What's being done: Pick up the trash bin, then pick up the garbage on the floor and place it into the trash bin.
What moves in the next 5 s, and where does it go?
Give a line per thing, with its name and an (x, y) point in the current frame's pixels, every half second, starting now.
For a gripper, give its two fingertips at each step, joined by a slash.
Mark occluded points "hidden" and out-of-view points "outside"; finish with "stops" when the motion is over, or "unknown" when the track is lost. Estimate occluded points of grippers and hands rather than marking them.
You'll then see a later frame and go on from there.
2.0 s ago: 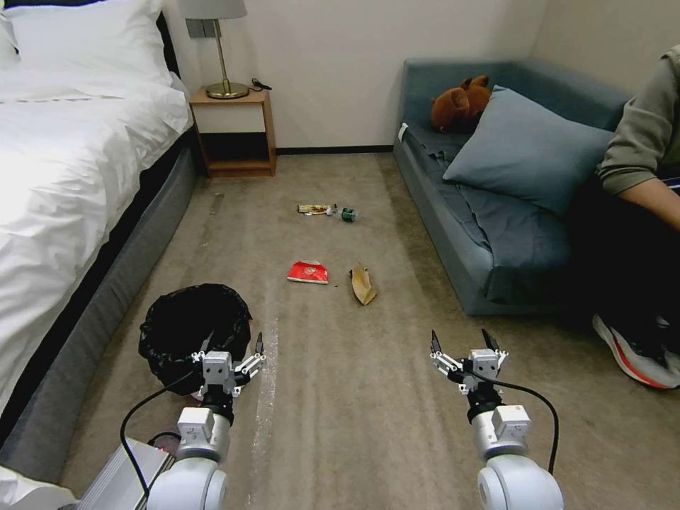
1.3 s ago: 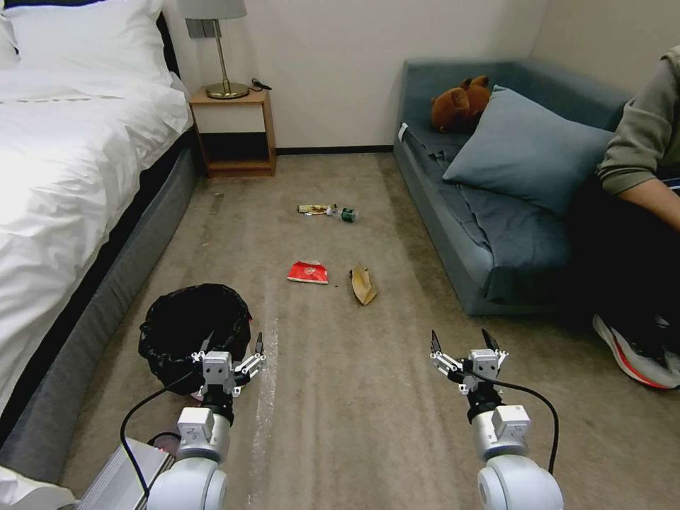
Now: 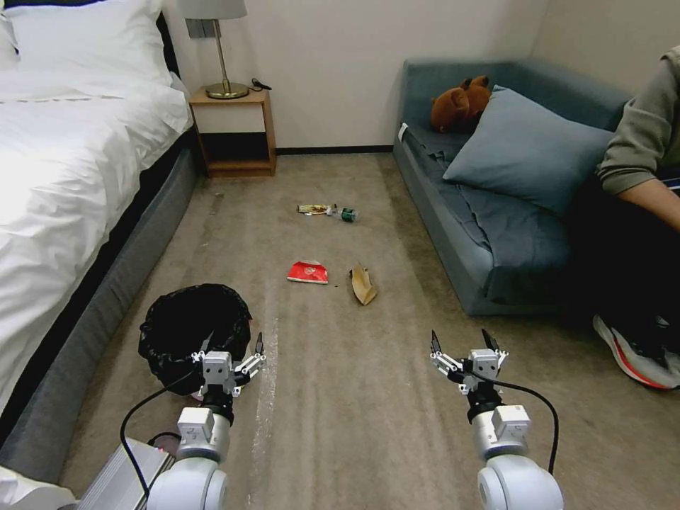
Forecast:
robot's left gripper: (213, 337)/(261, 338) (181, 295)/(225, 295) (195, 277)/(241, 282) (159, 245)/(218, 255) (162, 233)/(223, 252) (142, 223)/(204, 224) (132, 306)/(185, 295) (137, 359)/(180, 335) (147, 363)/(182, 334) (159, 369)/(185, 345) (168, 366)/(176, 359)
robot's right gripper: (482, 332)/(433, 334) (545, 321)/(493, 318) (536, 309)/(484, 309) (499, 290)/(445, 296) (525, 271)/(460, 279) (510, 287)/(454, 284) (527, 288)/(467, 287) (543, 292)/(481, 291) (527, 299)/(467, 299) (528, 303)/(468, 304) (519, 302)/(460, 305)

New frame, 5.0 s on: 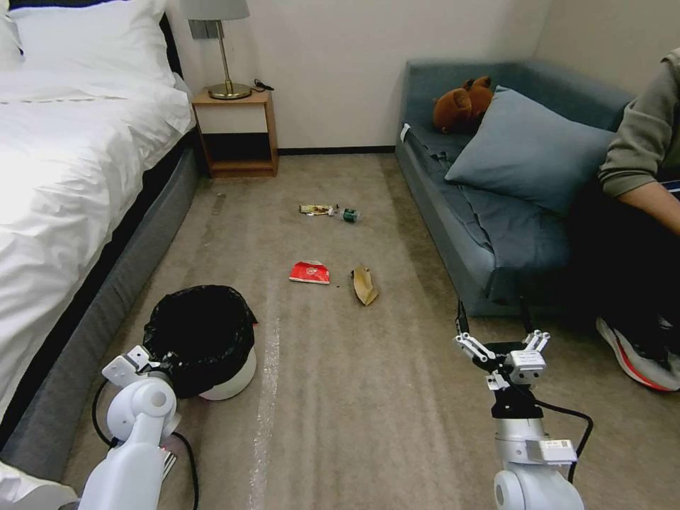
white trash bin with black liner: (202, 341) (213, 347) (217, 339) (219, 332) (211, 331) (209, 331) (209, 329) (208, 325) stops
brown paper bag: (362, 286) (362, 286) (362, 286) (362, 286) (362, 286) (363, 288) (365, 297) (364, 307) (367, 321) (368, 337) (370, 355)
red paper packet: (308, 273) (308, 273) (308, 273) (308, 273) (308, 273) (308, 274) (308, 282) (306, 293) (306, 305) (304, 320) (302, 336)
robot's left gripper: (168, 366)/(176, 359) (172, 368)/(173, 368) (164, 341)/(165, 341) (164, 329)/(165, 328) (156, 331)/(157, 331) (155, 331)/(156, 331) (156, 329)/(157, 329) (155, 326)/(156, 326) stops
robot's right gripper: (519, 302)/(460, 305) (523, 302)/(462, 306) (528, 304)/(467, 307) (537, 310)/(475, 312) (524, 312)/(465, 314) (521, 308)/(463, 310) (525, 307)/(467, 308) (526, 308)/(468, 309) (529, 310)/(471, 311) (528, 311)/(469, 312) (523, 308)/(466, 309)

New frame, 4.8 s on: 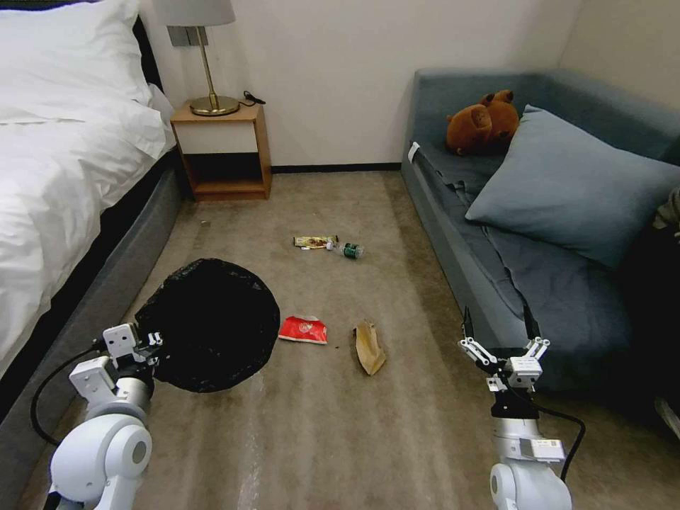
white trash bin with black liner: (208, 325) (209, 320) (208, 322) (207, 324) (209, 325) (210, 325) (212, 325) (217, 331) stops
brown paper bag: (370, 348) (370, 366) (371, 381) (372, 394) (373, 411) (373, 423) stops
red paper packet: (303, 330) (302, 345) (299, 359) (297, 371) (296, 386) (294, 397) stops
robot's left gripper: (155, 327)/(156, 326) (155, 320)/(156, 320) (154, 321)/(155, 321) (152, 324)/(153, 324) (152, 323)/(153, 322) (156, 328)/(157, 328) (160, 328)/(161, 327) (165, 335)/(166, 335) stops
robot's right gripper: (524, 310)/(467, 311) (519, 308)/(463, 309) (514, 307)/(458, 309) (512, 310)/(456, 313) (513, 313)/(457, 315) (485, 299)/(432, 309) (410, 332)/(370, 341) (388, 388)/(353, 393) (385, 408)/(351, 415) (380, 418)/(358, 423) (374, 416)/(370, 417)

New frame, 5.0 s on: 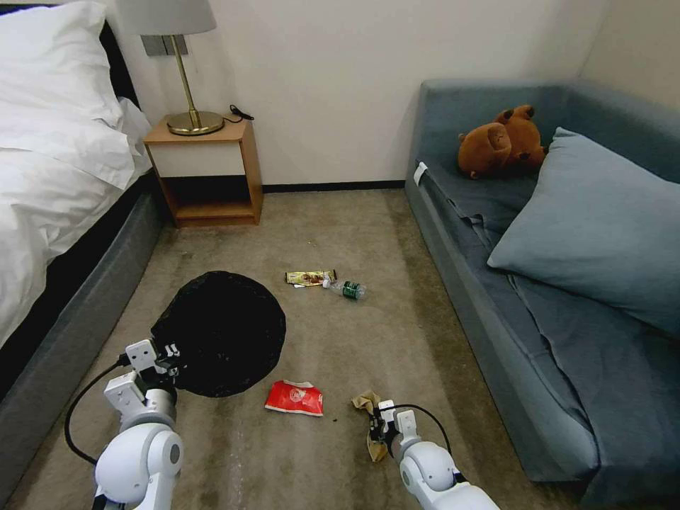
white trash bin with black liner: (220, 334) (220, 334) (227, 339) (237, 341) (246, 343) (249, 344) (249, 343) (247, 342) (244, 343) (240, 341) (234, 337)
brown paper bag: (373, 425) (370, 414) (354, 315) (295, 297) (246, 293) (245, 316) (245, 330) (241, 345) (251, 356) (260, 360) (253, 356)
robot's left gripper: (168, 337)/(169, 337) (167, 337)/(168, 337) (175, 342)/(176, 342) (192, 348)/(193, 348) (199, 347)/(199, 347) (201, 347)/(202, 346) (201, 348)/(202, 347) (200, 347)/(201, 347) (194, 346)/(195, 345) (190, 348)/(191, 347) (188, 345)/(188, 344)
robot's right gripper: (374, 416)/(370, 417) (371, 403)/(371, 403) (356, 318)/(356, 318) (301, 265)/(301, 265) (246, 288)/(245, 288) (248, 324)/(246, 324) (259, 320)/(233, 331) (272, 303)/(228, 321) (274, 310)/(233, 335) (274, 286)/(232, 310) (342, 274)/(306, 289)

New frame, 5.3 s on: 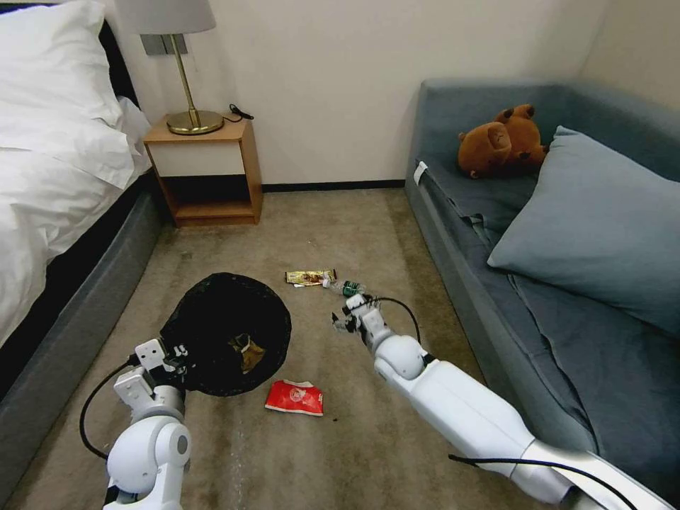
white trash bin with black liner: (227, 335) (226, 336) (231, 335) (232, 335) (231, 334) (227, 331) (226, 330) (227, 333) (231, 337) (240, 339) (243, 339)
brown paper bag: (248, 353) (248, 355) (251, 355) (252, 355) (251, 354) (248, 351) (249, 351) (250, 353) (252, 357) (260, 359) (262, 359)
red paper packet: (294, 398) (294, 398) (294, 398) (294, 398) (295, 398) (296, 397) (303, 385) (347, 326) (352, 268) (263, 271) (247, 306)
robot's left gripper: (177, 340)/(178, 340) (176, 342)/(177, 341) (181, 340)/(182, 340) (181, 341)/(182, 341) (183, 340)/(184, 340) (176, 339)/(176, 338) (176, 338)/(177, 338) (179, 340)/(180, 340) (183, 344)/(184, 344) (194, 346)/(195, 346) (194, 346)/(195, 345)
robot's right gripper: (363, 296)/(332, 314) (335, 337)/(313, 365) (312, 363)/(297, 397) (309, 372)/(295, 406) (304, 377)/(297, 395) (302, 388)/(302, 388) (310, 375)/(310, 375) (362, 314)/(362, 315) (368, 266)/(368, 266) (284, 266)/(284, 266) (258, 304)/(258, 304)

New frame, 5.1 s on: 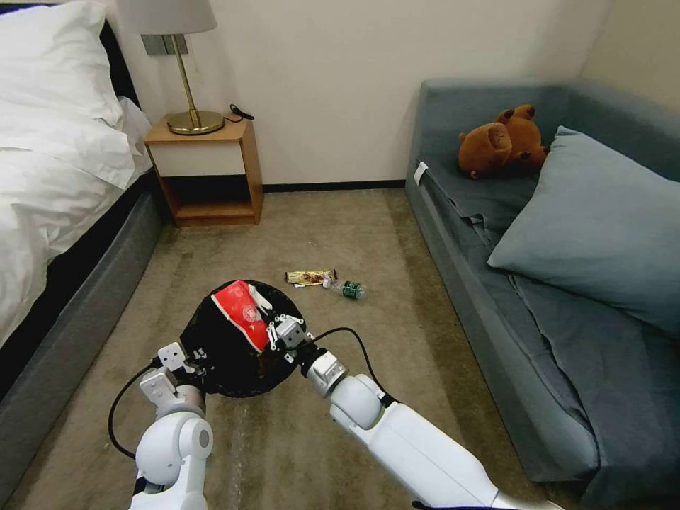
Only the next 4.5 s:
red paper packet: (243, 313) (252, 340) (256, 348) (255, 345) (255, 347) stops
robot's right gripper: (259, 308)/(259, 308) (266, 320)/(259, 326) (279, 313)/(252, 335) (383, 271)/(340, 278) (453, 297)/(406, 293) (438, 305)/(392, 306) (435, 305)/(389, 308) (430, 307)/(384, 310) stops

